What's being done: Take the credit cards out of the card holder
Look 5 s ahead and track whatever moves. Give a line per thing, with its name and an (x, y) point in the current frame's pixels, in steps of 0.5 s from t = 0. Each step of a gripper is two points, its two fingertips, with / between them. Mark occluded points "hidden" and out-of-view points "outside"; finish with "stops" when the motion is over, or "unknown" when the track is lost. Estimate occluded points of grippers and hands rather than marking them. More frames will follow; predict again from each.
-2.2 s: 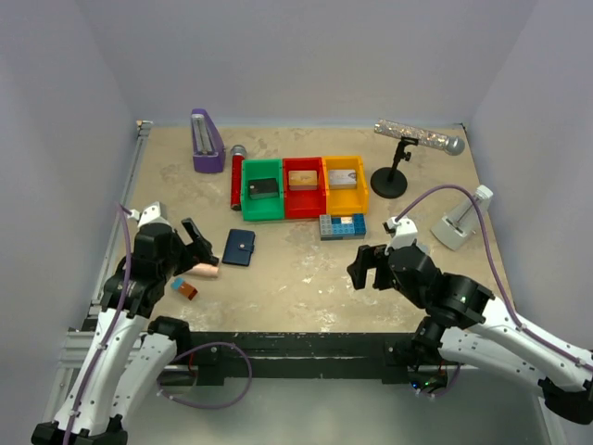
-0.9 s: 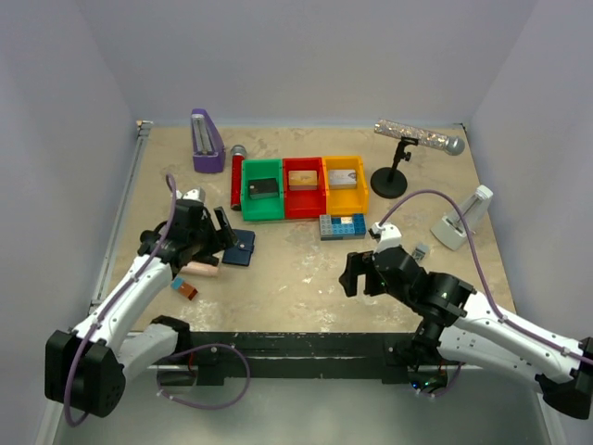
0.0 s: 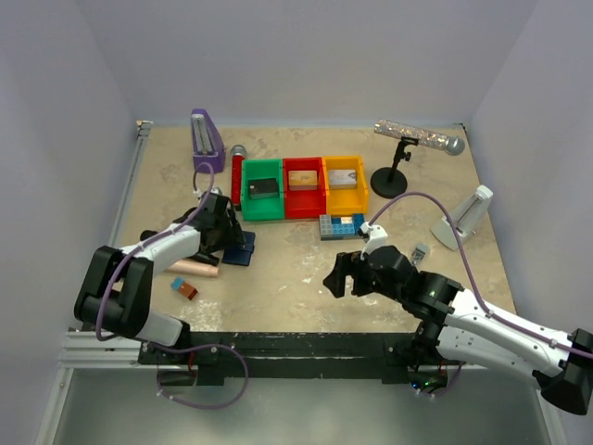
navy blue card holder: (239, 248) (257, 259) (269, 270) (277, 279) (278, 279) (279, 280) (282, 283) (282, 283) (281, 284) (288, 284) (299, 285)
robot's left gripper: (222, 246)/(241, 239) (243, 252)/(255, 248) (261, 275)/(276, 271) (250, 272)/(266, 268) (254, 280)/(267, 277) (265, 284)/(270, 283) (267, 287)/(270, 286) (267, 286)/(270, 286) (266, 285)/(269, 285) (261, 287)/(272, 285) (259, 270)/(274, 270)
robot's right gripper: (324, 281)/(350, 275) (325, 287)/(350, 280) (327, 296)/(352, 291) (313, 293)/(337, 288) (289, 294)/(310, 291) (282, 292)/(298, 292) (283, 293)/(294, 294) (285, 292)/(293, 294) (289, 294)/(289, 294) (294, 296)/(294, 296) (309, 294)/(309, 294)

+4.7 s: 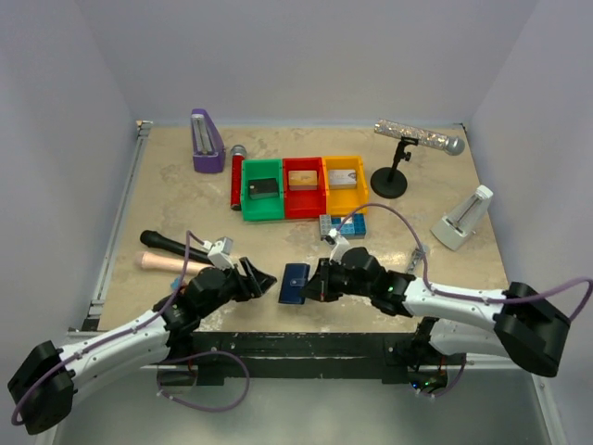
navy blue card holder: (294, 284) (304, 286) (306, 290) (309, 291) (308, 296) (307, 298) (304, 298) (302, 288) (298, 274) (293, 272) (293, 274)
robot's left gripper: (259, 280)/(274, 278) (265, 268)/(279, 271) (286, 272)/(291, 284) (290, 274)/(293, 288) (295, 277)/(298, 290) (299, 277)/(297, 289) (298, 282)/(296, 287) (298, 283)/(297, 285) (285, 257)/(287, 258) stops
robot's right gripper: (300, 293)/(300, 293) (313, 296)/(313, 296) (317, 300)/(317, 300) (320, 302)/(320, 302) (319, 306)/(319, 306) (320, 308)/(320, 308) (320, 308)/(320, 308) (321, 312)/(326, 302) (333, 283)/(349, 270) (315, 269)/(336, 254) (299, 269)/(318, 255)

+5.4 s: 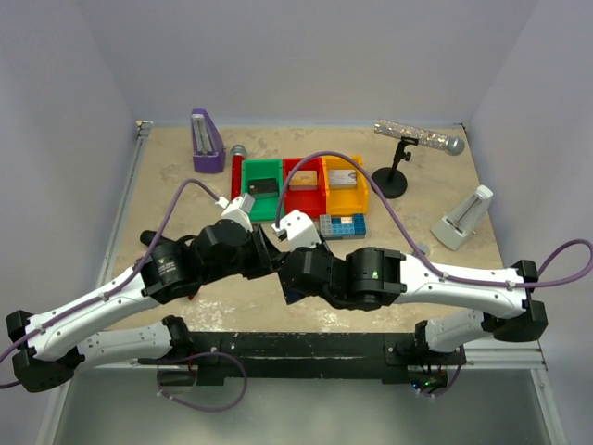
navy blue card holder: (295, 275) hidden hidden hidden hidden hidden hidden (302, 273) (300, 275) (293, 280) (288, 287)
robot's left gripper: (286, 261)/(289, 261) (286, 261)/(289, 260) (286, 261)/(289, 260) (287, 261)/(290, 260) (288, 262)/(291, 261) (289, 263)/(292, 262) (291, 261)/(294, 260) (292, 260)/(295, 259) (290, 262)/(293, 261) (280, 269)/(283, 269) (278, 273)/(280, 273)
robot's right gripper: (295, 272)/(311, 260) (296, 274)/(313, 261) (296, 274)/(311, 263) (299, 273)/(307, 267) (301, 273)/(304, 270) (303, 273)/(303, 273) (307, 271)/(307, 271) (314, 266)/(314, 266) (328, 263)/(329, 263) (309, 289)/(314, 284) (299, 294)/(303, 290)

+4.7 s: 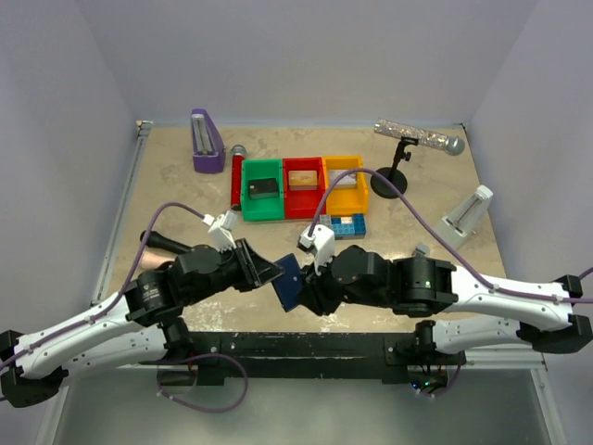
navy blue card holder: (290, 282) (287, 291) (289, 304) (295, 322) (297, 321) (297, 315) (302, 318) (303, 319) (309, 308) (318, 293) (310, 283)
robot's left gripper: (280, 269)/(283, 269) (275, 277)/(277, 278) (281, 291)/(281, 293) (287, 307)/(285, 311) (288, 306)/(287, 310) (288, 299)/(286, 303) (294, 300)/(292, 304) (297, 299)/(294, 303) (297, 290)/(293, 298) (293, 259)/(294, 282) (300, 274)/(300, 292)
robot's right gripper: (295, 297)/(300, 291) (306, 288)/(310, 284) (308, 289)/(312, 286) (314, 300)/(317, 295) (315, 310)/(318, 301) (325, 312)/(327, 298) (314, 317)/(317, 303) (307, 320)/(310, 305) (306, 310)/(306, 309) (324, 293)/(324, 292) (326, 287)/(327, 287)

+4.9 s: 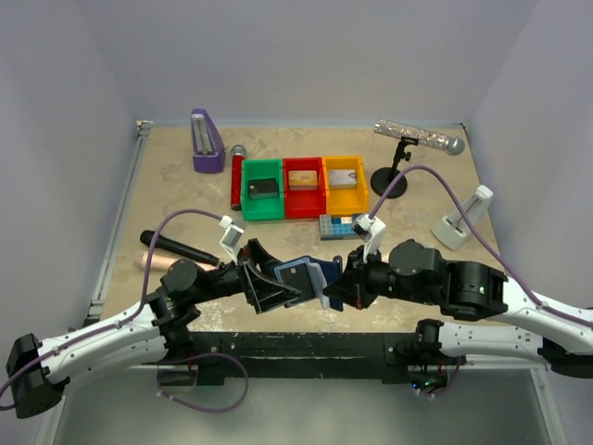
navy blue card holder: (310, 283) (311, 286) (314, 288) (312, 291) (310, 278) (308, 280) (306, 283) (304, 286) (303, 290) (304, 294) (308, 291)
robot's left gripper: (301, 273)/(301, 292) (298, 282)/(297, 290) (298, 284)/(298, 286) (296, 287)/(296, 288) (299, 272)/(300, 273) (293, 274)/(294, 274) (289, 274)/(291, 275) (284, 282)/(286, 283) (285, 285)/(286, 285) (289, 288)/(291, 288) (299, 283)/(300, 283)
robot's right gripper: (325, 288)/(326, 288) (325, 288)/(325, 288) (326, 291)/(326, 291) (326, 294)/(339, 283) (308, 289)/(333, 274) (313, 278)/(338, 269) (321, 279)/(337, 273) (324, 286)/(325, 286) (327, 291)/(341, 279) (307, 293)/(322, 281) (307, 293)/(307, 293)

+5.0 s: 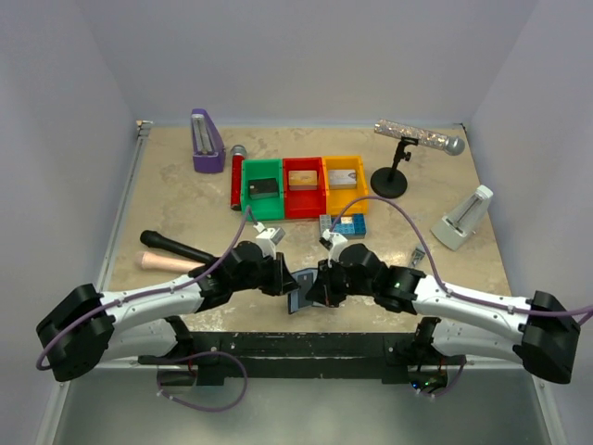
robot's left gripper: (298, 284)/(300, 285) (300, 286)/(301, 286) (298, 287)/(302, 288) (282, 281)/(296, 284) (284, 280)/(293, 282) (293, 304)/(297, 305) (291, 300)/(297, 301) (288, 296)/(295, 296) (291, 288)/(298, 289) (292, 292)/(298, 293) (294, 293)/(298, 293)
robot's right gripper: (307, 296)/(307, 296) (315, 302)/(315, 302) (315, 302)/(315, 302) (316, 302)/(316, 302) (317, 303)/(317, 303) (316, 303)/(316, 303) (314, 307)/(314, 307) (313, 309)/(313, 309) (310, 290)/(311, 290) (306, 292)/(306, 292) (310, 297)/(310, 297)

